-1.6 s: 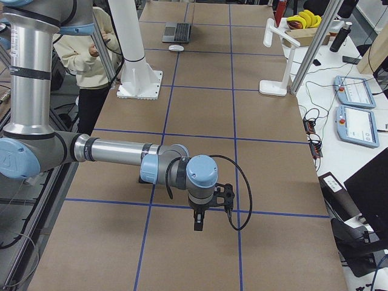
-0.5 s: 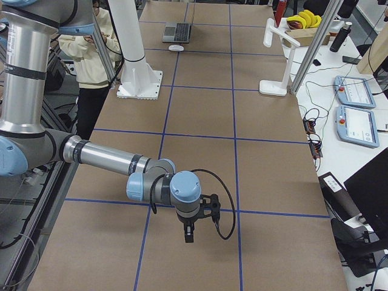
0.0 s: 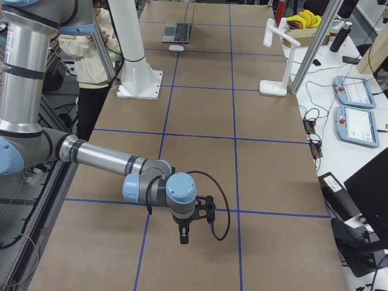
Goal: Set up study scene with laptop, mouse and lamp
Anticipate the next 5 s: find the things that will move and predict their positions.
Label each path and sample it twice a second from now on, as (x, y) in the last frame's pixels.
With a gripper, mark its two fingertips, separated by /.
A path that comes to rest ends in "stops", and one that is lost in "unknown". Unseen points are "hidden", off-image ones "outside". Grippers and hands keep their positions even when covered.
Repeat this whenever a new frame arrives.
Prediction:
grey laptop: (179, 30) (179, 30) (179, 30) (179, 30) (179, 30) (179, 30) (185, 30) (192, 29) (200, 28) (210, 27) (219, 29)
robot's left gripper: outside outside (192, 1)/(203, 4) (190, 6)/(200, 9) (188, 10)/(197, 14) (190, 14)/(195, 15) (194, 15)/(195, 15) (197, 14)/(198, 14) (209, 10)/(210, 10) (221, 7)/(222, 7) (229, 5)/(230, 5)
robot's right gripper: (184, 215)/(185, 238) (183, 214)/(184, 237) (184, 212)/(185, 235) (184, 211)/(185, 234) (184, 211)/(185, 234) (183, 211)/(185, 234) (182, 211)/(184, 234) (180, 212)/(181, 234) (179, 211)/(180, 234) (177, 214)/(178, 237) (175, 216)/(176, 239)

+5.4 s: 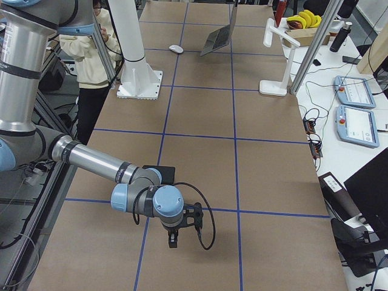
grey laptop: (222, 35) (226, 47) (231, 59) (234, 65) (237, 69) (238, 72) stops
robot's left gripper: (234, 8)/(235, 9) (239, 21)/(239, 21) (243, 35)/(244, 34) (248, 43)/(249, 43) (250, 52)/(251, 52) (250, 56)/(250, 56) (246, 55)/(252, 54) (240, 39)/(252, 37) (241, 19)/(252, 16) (236, 11)/(244, 9) (232, 10)/(238, 10)
robot's right gripper: (175, 217)/(174, 241) (174, 218)/(174, 241) (173, 218)/(173, 241) (173, 218)/(172, 241) (172, 218)/(172, 241) (172, 218)/(171, 241) (172, 218)/(171, 241) (174, 217)/(174, 240) (177, 216)/(176, 239) (177, 211)/(176, 234) (174, 194)/(172, 215)

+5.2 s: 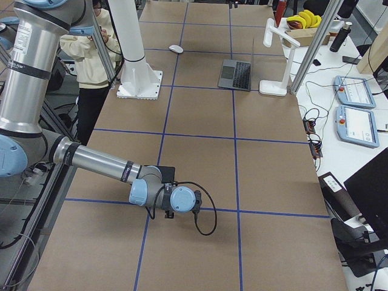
black mouse pad: (157, 175) (157, 175) (157, 175) (157, 175) (157, 174) (159, 171) hidden hidden hidden (220, 115) (223, 105)
robot's left gripper: (231, 10)/(235, 9) (226, 9)/(229, 9) (223, 9)/(226, 9) stops
robot's right gripper: (170, 190)/(168, 210) (165, 182)/(162, 201) (163, 173)/(159, 191) (163, 168)/(160, 186) (163, 168)/(160, 185) (162, 172)/(161, 178) (167, 166)/(167, 166) (182, 149)/(181, 149) (207, 130)/(207, 130) (220, 111)/(219, 111) (224, 93)/(224, 93)

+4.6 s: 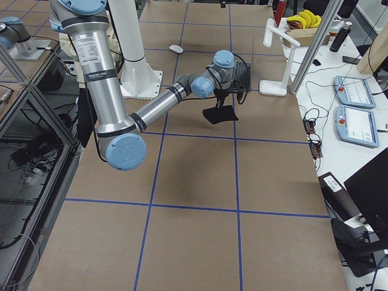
black mouse pad: (220, 115) (223, 103) (226, 91) (228, 86) (228, 94) (227, 102) stops
robot's left gripper: (222, 10)/(224, 9) (223, 9)/(224, 9) (222, 9)/(224, 9) (222, 10)/(224, 9) (222, 10)/(224, 10) (220, 13)/(223, 14) (212, 28)/(213, 29) (205, 34)/(205, 35) (208, 29)/(209, 30) (212, 28)/(213, 30) (210, 31)/(209, 34)
robot's right gripper: (220, 109)/(220, 109) (224, 91)/(224, 91) (226, 80)/(226, 81) (229, 78)/(229, 80) (231, 77)/(228, 87) (226, 93)/(224, 103) (213, 116)/(214, 126) (207, 132)/(211, 143) (206, 134)/(210, 146) stops

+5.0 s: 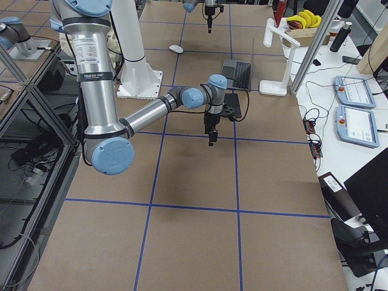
robot's left gripper: (210, 31)/(209, 34) (207, 29)/(207, 32) (203, 33)/(201, 37) (202, 35)/(196, 39) (197, 36)/(191, 40) (188, 40)/(182, 45) (183, 42)/(177, 47) (178, 44)/(172, 50) (178, 46)/(172, 52) stops
robot's right gripper: (206, 135)/(210, 146) (206, 137)/(210, 148) (206, 150)/(212, 162) (207, 160)/(214, 173) (206, 170)/(215, 184) (206, 177)/(215, 193) stops

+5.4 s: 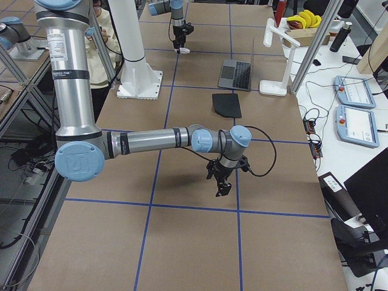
white computer mouse: (182, 50) (189, 55) (195, 61) (202, 73) (212, 84) (221, 94) (227, 101) stops
robot's left gripper: (183, 51)/(179, 54) (191, 53)/(188, 57) (195, 61)/(193, 65) (202, 74)/(200, 79) (214, 87)/(214, 92) (223, 92)/(223, 98) (226, 88)/(226, 96) (221, 68)/(221, 76) (226, 47)/(225, 56) (234, 25)/(232, 33) (236, 6)/(233, 13)
robot's right gripper: (208, 180)/(217, 196) (212, 188)/(220, 206) (214, 198)/(222, 217) (214, 200)/(221, 219) (215, 200)/(222, 220) (218, 200)/(223, 220) (220, 200)/(225, 220) (221, 199)/(226, 219) (221, 199)/(226, 219) (221, 200)/(226, 221) (220, 201)/(225, 222)

